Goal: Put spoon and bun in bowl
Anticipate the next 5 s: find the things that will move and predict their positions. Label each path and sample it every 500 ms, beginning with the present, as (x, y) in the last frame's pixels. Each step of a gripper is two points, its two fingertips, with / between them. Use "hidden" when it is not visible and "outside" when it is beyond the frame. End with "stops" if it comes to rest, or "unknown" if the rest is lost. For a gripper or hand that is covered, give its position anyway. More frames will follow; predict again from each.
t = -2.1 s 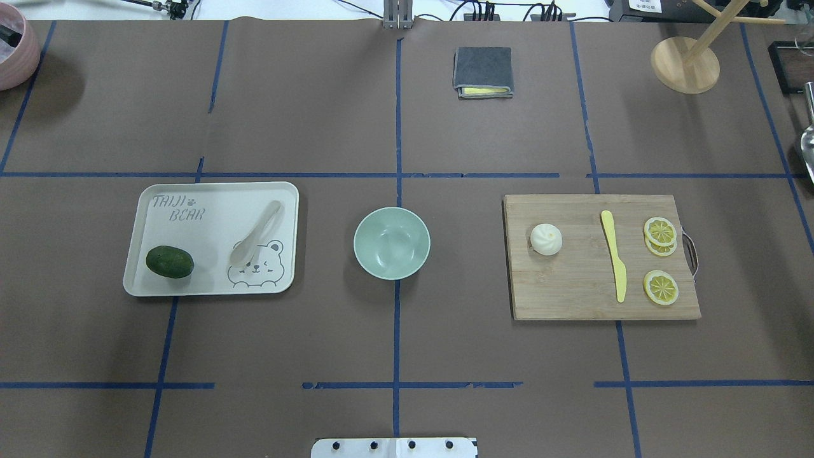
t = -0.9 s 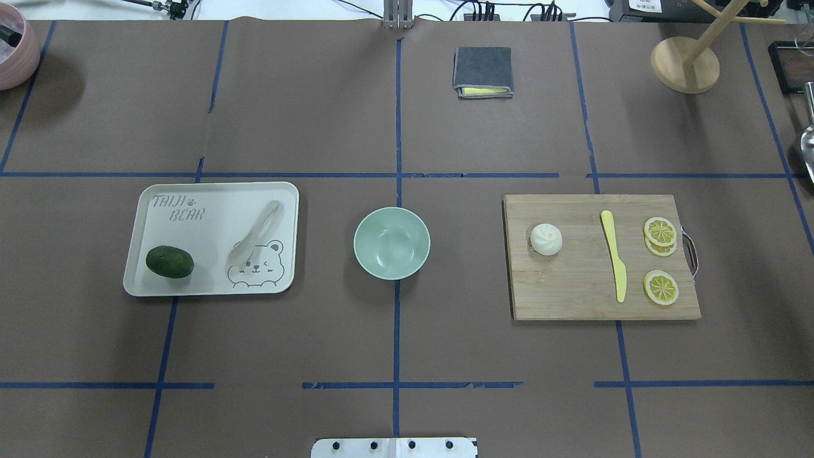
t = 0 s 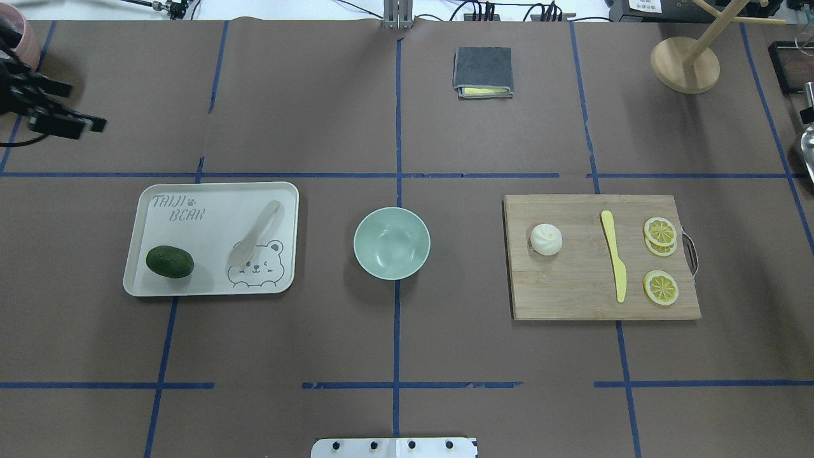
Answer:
white soup spoon: (254, 234) (254, 234) (254, 234) (254, 234) (254, 234) (258, 230) (280, 219) (321, 224) (362, 228) (384, 231) (384, 234)
robot's left gripper: (65, 91)/(97, 123) (180, 152)/(216, 176) (228, 206)/(266, 225) (245, 224)/(277, 238) (252, 226)/(277, 237) (266, 229)/(268, 230) (287, 200)/(291, 200) (360, 194)/(364, 193) (376, 212)/(380, 211) (316, 202)/(359, 202) (177, 120)/(221, 146)
robot's right gripper: (803, 117)/outside (790, 126)/outside (790, 131)/outside (791, 132)/outside (791, 133)/outside (791, 133)/outside (791, 133)/outside (790, 133)/outside (790, 134)/outside (773, 134)/outside (671, 142)/(712, 133)

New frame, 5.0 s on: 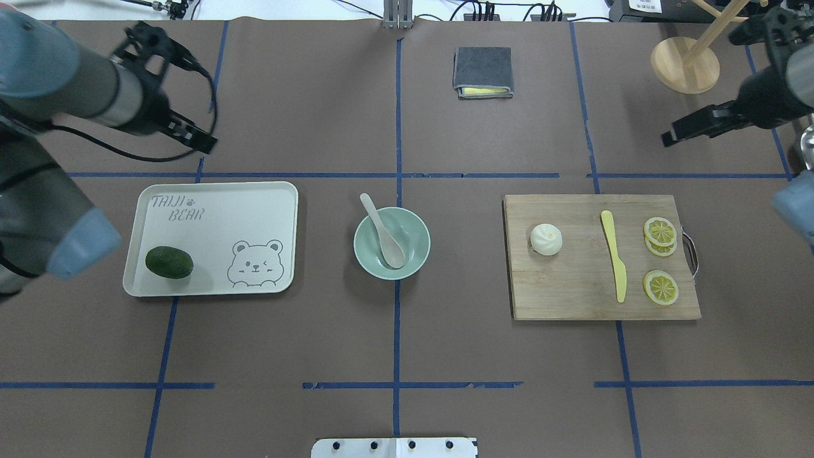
white round bun: (546, 239) (546, 239) (546, 239) (546, 239) (546, 239) (541, 238) (523, 236) (506, 234) (434, 228) (384, 234) (402, 259)
robot's left gripper: (173, 119)/(217, 145) outside/(17, 104) outside outside outside outside outside outside stops
robot's right gripper: (668, 142)/(709, 133) (565, 159)/(609, 155) (526, 186)/(576, 179) (523, 215)/(571, 205) (514, 233)/(560, 223) (522, 236)/(563, 227) (536, 231)/(551, 228) (501, 223)/(504, 223) (424, 216)/(427, 216) (380, 220)/(383, 220) (385, 220)/(419, 223)

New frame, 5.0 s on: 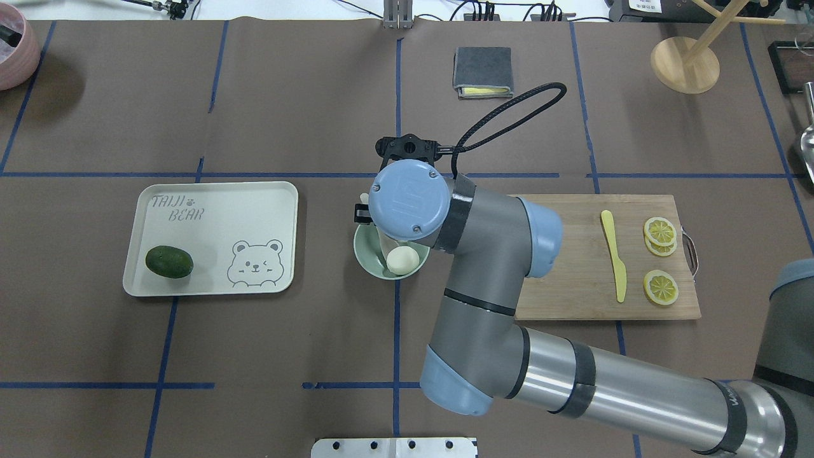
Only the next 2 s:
robot's right gripper: (385, 220)/(420, 222) (454, 173)/(506, 169) (630, 115)/(677, 98) outside outside

